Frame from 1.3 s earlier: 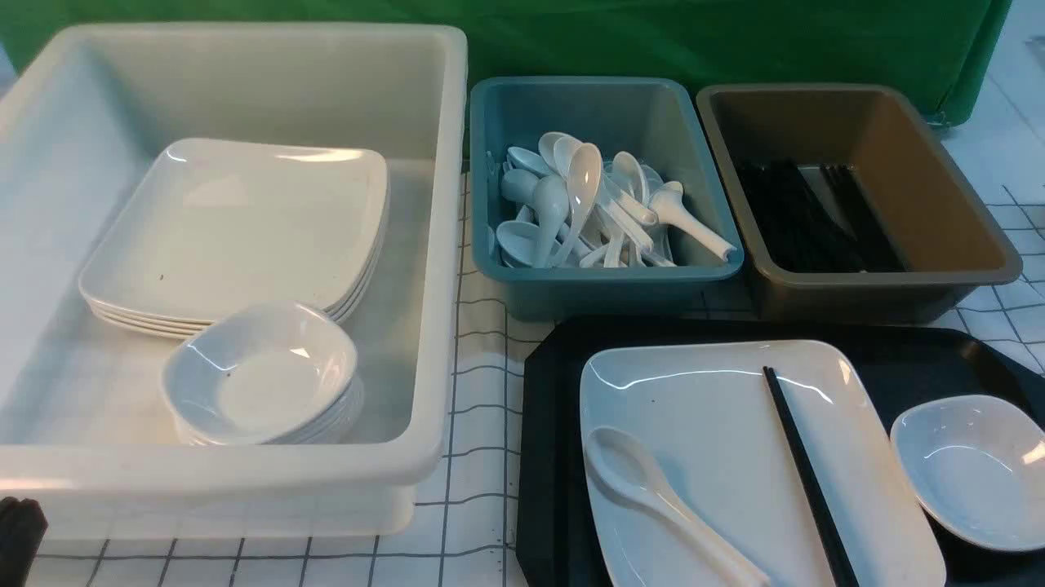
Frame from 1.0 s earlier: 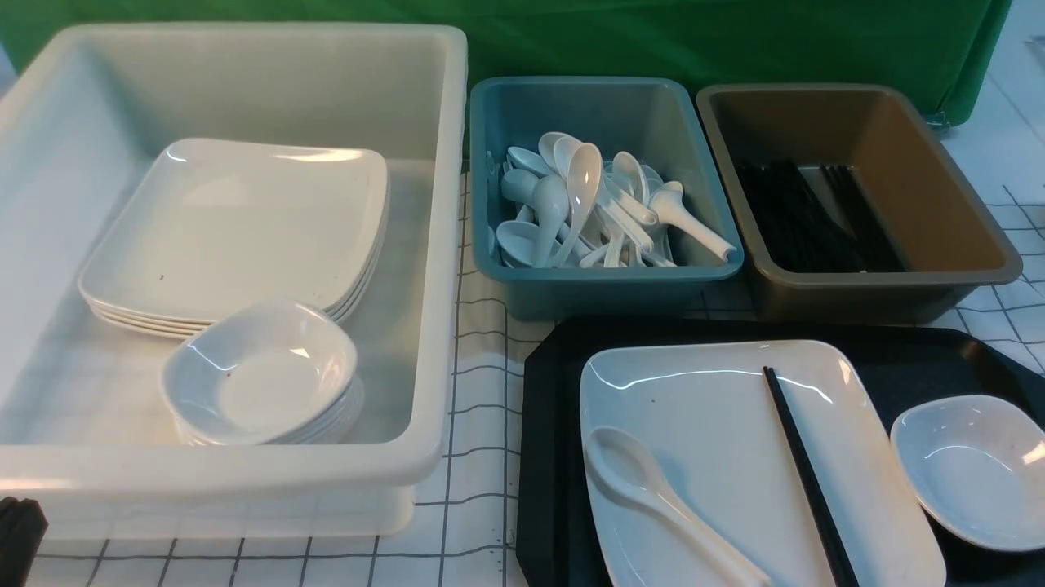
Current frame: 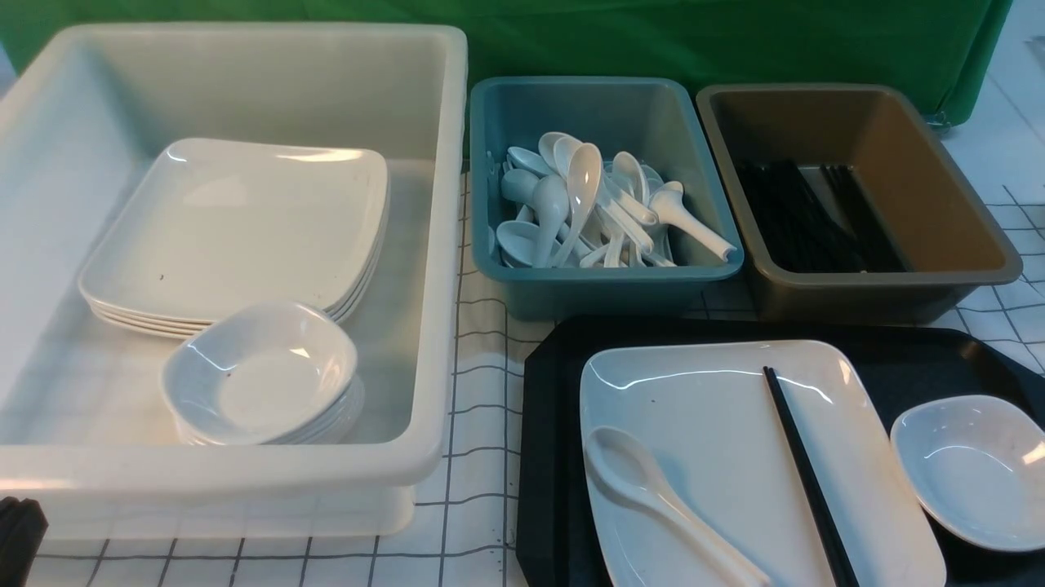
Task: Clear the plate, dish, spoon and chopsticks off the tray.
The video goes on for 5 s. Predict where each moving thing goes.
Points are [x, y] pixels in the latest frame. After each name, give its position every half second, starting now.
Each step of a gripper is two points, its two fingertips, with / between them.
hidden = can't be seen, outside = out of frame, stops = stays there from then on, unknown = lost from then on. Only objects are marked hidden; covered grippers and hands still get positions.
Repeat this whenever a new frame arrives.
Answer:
black chopsticks: [812, 481] [812, 481] [812, 481] [812, 481] [812, 481] [806, 486] [805, 431] [827, 278] [848, 125] [836, 143] [816, 205]
robot's right gripper: outside outside outside outside [859, 572]/[910, 561] [799, 548]/[857, 530] [840, 571]/[862, 564] [907, 383]/[932, 375] [848, 129]/[870, 127] [791, 198]/[826, 200] [881, 218]/[895, 218]

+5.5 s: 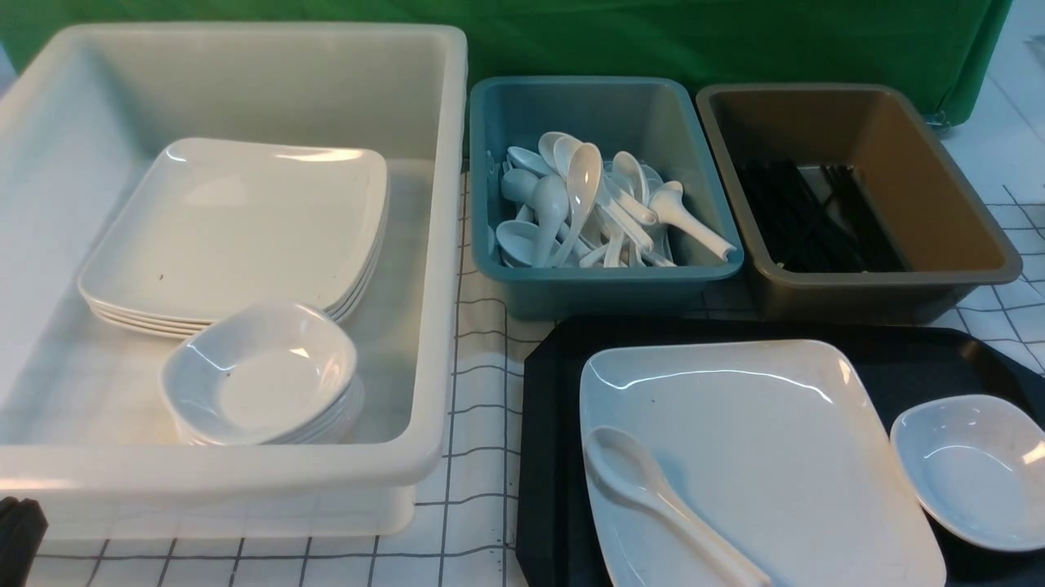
white soup spoon: [663, 499] [663, 499] [663, 499] [663, 499] [663, 499] [663, 499] [663, 499] [663, 499] [665, 465] [650, 352] [575, 181]
robot's left gripper: [25, 512]/[27, 512] [25, 512]/[27, 512] outside outside [253, 354]/[254, 354] [555, 453]/[563, 454] [692, 539]/outside [735, 505]/[719, 559] [723, 527]/[711, 565] [726, 357]/[726, 370] outside

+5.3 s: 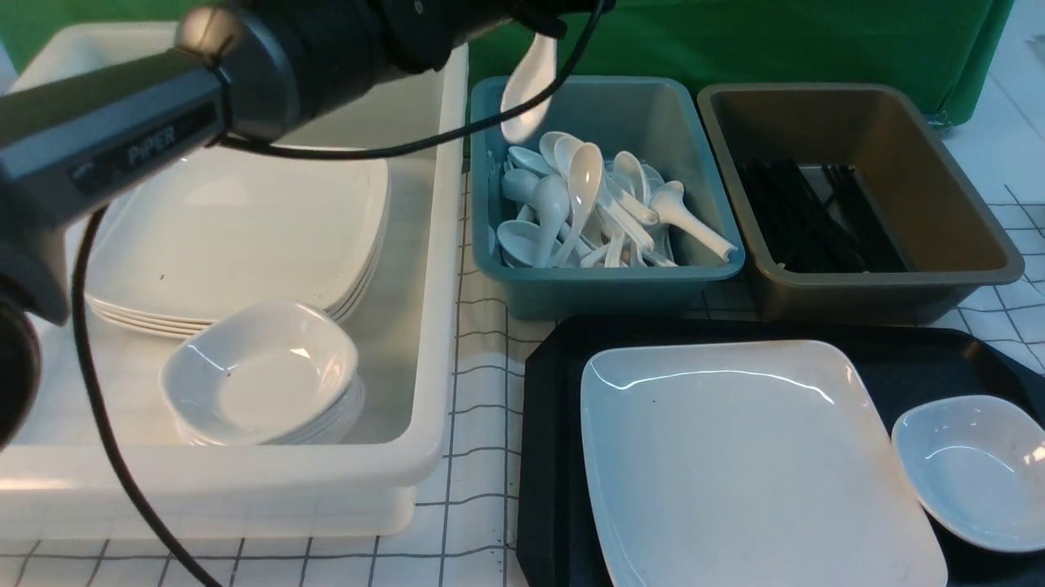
white soup spoon: [531, 78] [527, 217] [527, 217] [527, 217] [527, 217] [527, 217] [527, 217] [527, 217] [527, 217] [527, 217] hidden
white square plate: [751, 473] [751, 473] [751, 473] [751, 473] [751, 473] [751, 473] [756, 471] [779, 460] [731, 454] [735, 406] [526, 147]
small white dish: [976, 471] [976, 471] [976, 471] [976, 471] [976, 471] [976, 471] [979, 469] [994, 458] [988, 517] [986, 528] [986, 528]
robot's left gripper: outside [564, 58]/[599, 61] [495, 106]/[495, 106] [511, 482]/[513, 482] [601, 585]/outside outside [614, 561]/[679, 558] [631, 546]/[650, 544] [597, 439]/[600, 438] [580, 340]/[584, 339] [278, 61]/[281, 58]

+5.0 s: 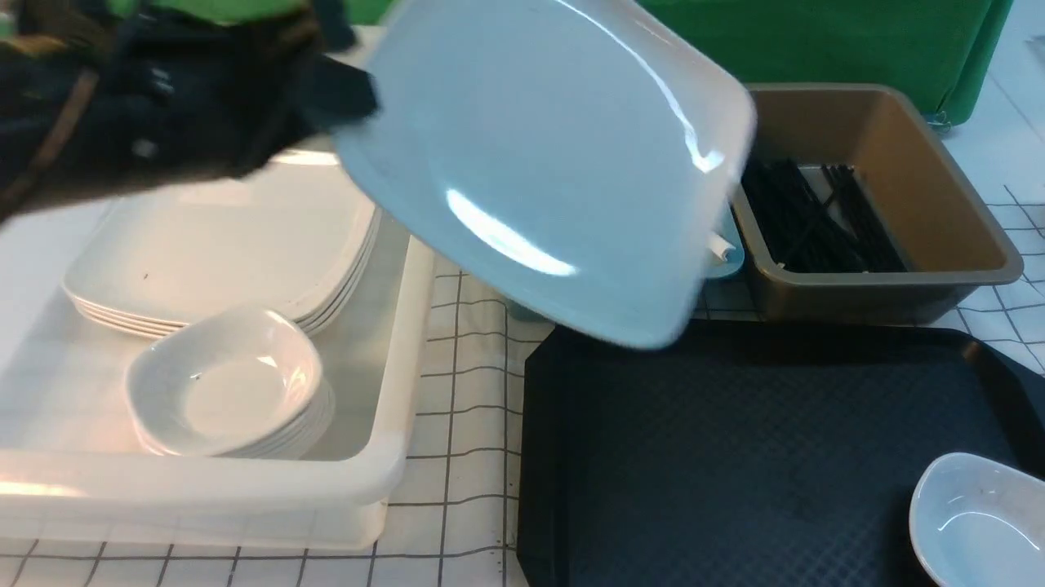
white square plate: [547, 150] [225, 111] [156, 146] [191, 190] [219, 215] [225, 225] stops
small white dish: [986, 528] [986, 528] [986, 528] [986, 528] [986, 528] [986, 528] [986, 528] [986, 528] [991, 530] [996, 531] [863, 385]
robot's left gripper: [330, 79]/[333, 76] outside outside [61, 165]/[63, 163] [36, 188]/[47, 181] [71, 241]/[104, 220] [113, 201]/[113, 201] [301, 204]/[301, 204] [318, 230]/[318, 230] [316, 231]/[316, 231] [256, 165]/[257, 165]
robot's right gripper: outside outside outside outside outside outside outside outside outside/[995, 555] [940, 584]/[966, 569] [846, 389]/[857, 382]

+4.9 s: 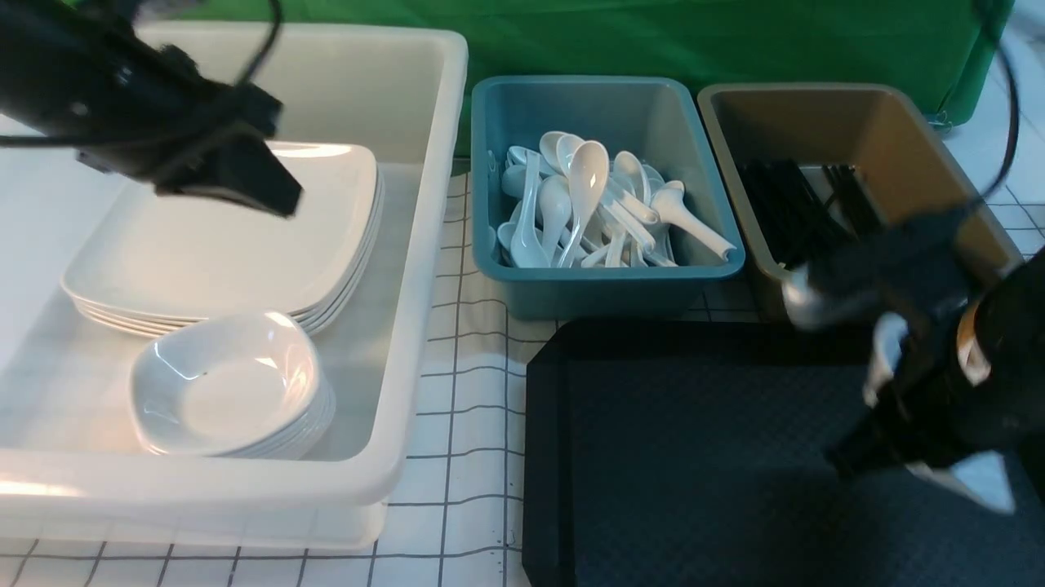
small white dish: [944, 414] [340, 199] [229, 346] [223, 364] [220, 375] stops
robot's left gripper: [284, 190]/[285, 190] outside outside outside outside outside [219, 109]/[220, 108] [246, 124]/[247, 124] [217, 169]/[218, 169] [214, 172]/[215, 171] [190, 181]/[192, 181]
robot's right gripper: [886, 430]/[896, 424] [346, 257]/[354, 244] [223, 386]/[227, 375] [191, 415]/[214, 365] [216, 357]/[243, 300] outside outside outside outside outside [1038, 500]/outside

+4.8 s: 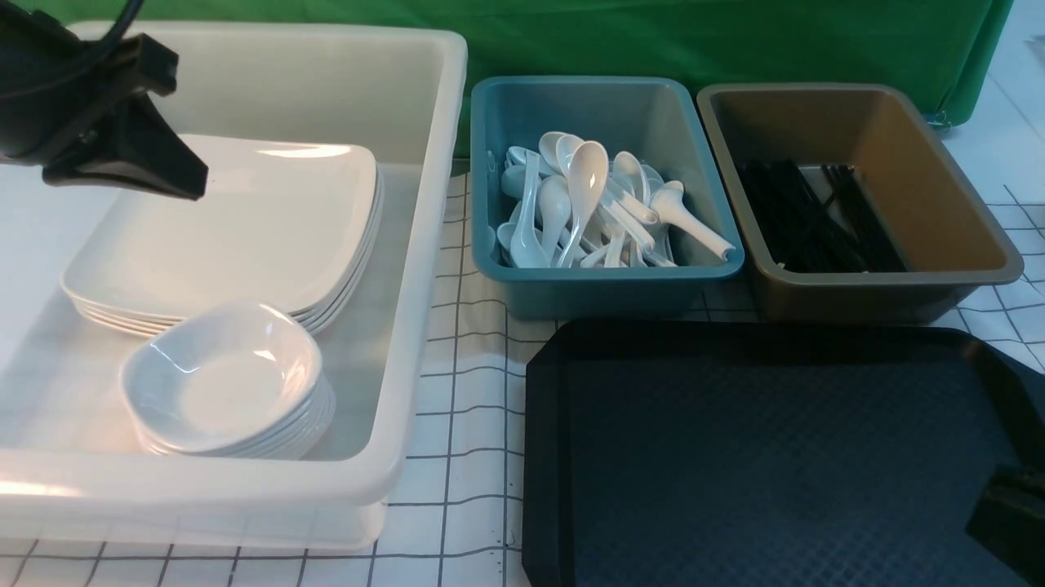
robot's left gripper: [196, 178]/[197, 177] [182, 186]/[183, 186] [183, 182]/[184, 182] [284, 195]/[285, 195] [285, 200]/[287, 200] [181, 406]/[182, 407] [135, 448]/[136, 448] [83, 459]/[85, 460] outside outside outside
robot's right gripper: [1000, 506]/[1008, 486] outside outside outside outside outside outside outside stops

